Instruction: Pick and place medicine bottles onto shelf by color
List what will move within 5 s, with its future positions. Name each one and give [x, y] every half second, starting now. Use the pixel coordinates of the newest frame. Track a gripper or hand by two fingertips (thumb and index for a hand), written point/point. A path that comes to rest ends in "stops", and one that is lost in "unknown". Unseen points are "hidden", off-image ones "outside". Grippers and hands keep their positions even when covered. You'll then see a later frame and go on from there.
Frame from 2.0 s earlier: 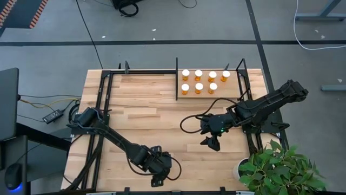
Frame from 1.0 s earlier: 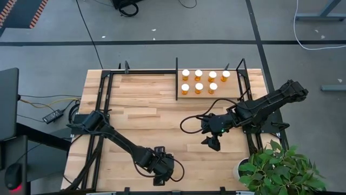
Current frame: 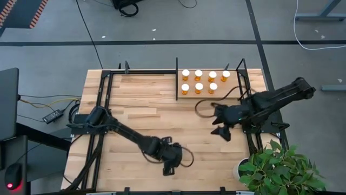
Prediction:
orange medicine bottle with white cap: hidden [195, 125] hidden hidden hidden hidden hidden hidden [201, 132] stops
robot's left gripper: [174, 155]/[174, 163] [191, 130]/[192, 138] [202, 116]/[203, 125] [206, 123]/[207, 131] [204, 127]/[205, 135] [204, 127]/[205, 135] [203, 127]/[204, 136] [199, 124]/[201, 133] [183, 123]/[183, 133] [177, 123]/[176, 131] [180, 117]/[180, 125]
robot's right gripper: [211, 134]/[212, 125] [226, 122]/[229, 115] [230, 121]/[232, 114] [232, 122]/[234, 115] [232, 123]/[235, 117] [232, 124]/[235, 117] [233, 124]/[235, 118] [232, 124]/[235, 118] [222, 129]/[225, 120] [219, 130]/[223, 121] [222, 124]/[227, 117]

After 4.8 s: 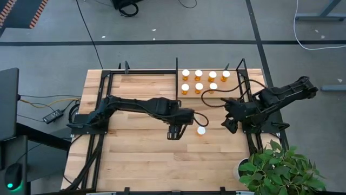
robot's left gripper: [179, 118]/[179, 126] [168, 120]/[168, 126] [152, 114]/[153, 119] [147, 108]/[149, 114] [146, 112]/[147, 117] [146, 111]/[147, 117] [146, 111]/[147, 117] stops
robot's right gripper: [222, 125]/[226, 117] [223, 126]/[227, 119] [210, 131]/[213, 122] [202, 137]/[203, 127] [199, 134]/[201, 122] [198, 137]/[199, 125] [199, 135]/[200, 123] [199, 136]/[200, 124] stops

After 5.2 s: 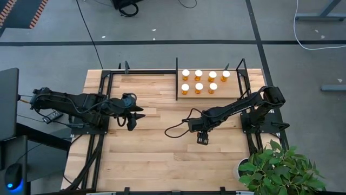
robot's right gripper: [200, 135]/[201, 127] [201, 132]/[203, 125] [212, 117]/[216, 110] [225, 96]/[230, 90] [226, 88]/[231, 83] [222, 89]/[227, 83] [224, 90]/[229, 86] [225, 91]/[231, 87] stops

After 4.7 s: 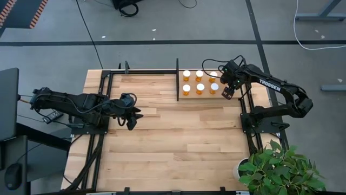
robot's left gripper: [141, 111]/[143, 116] [141, 111]/[143, 116] [141, 111]/[143, 116] [141, 111]/[143, 116] [141, 111]/[143, 116] [141, 111]/[143, 116] [146, 109]/[149, 113] [146, 111]/[147, 112] [136, 110]/[136, 110] [134, 111]/[134, 111] [134, 107]/[134, 107]
robot's right gripper: [227, 92]/[231, 86] [227, 92]/[230, 86] [226, 92]/[231, 85] [227, 91]/[232, 84] [227, 90]/[232, 83] [227, 84]/[233, 78] [215, 97]/[221, 92] [212, 104]/[215, 100] [212, 107]/[212, 107] [216, 105]/[216, 105] [216, 103]/[216, 103]

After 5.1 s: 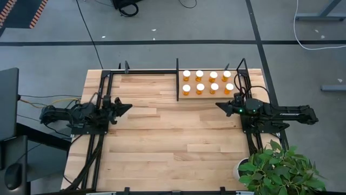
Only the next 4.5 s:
human hand: outside outside outside outside [12, 194]/[17, 184] [18, 183]/[9, 171] [20, 180]/[8, 168] stops

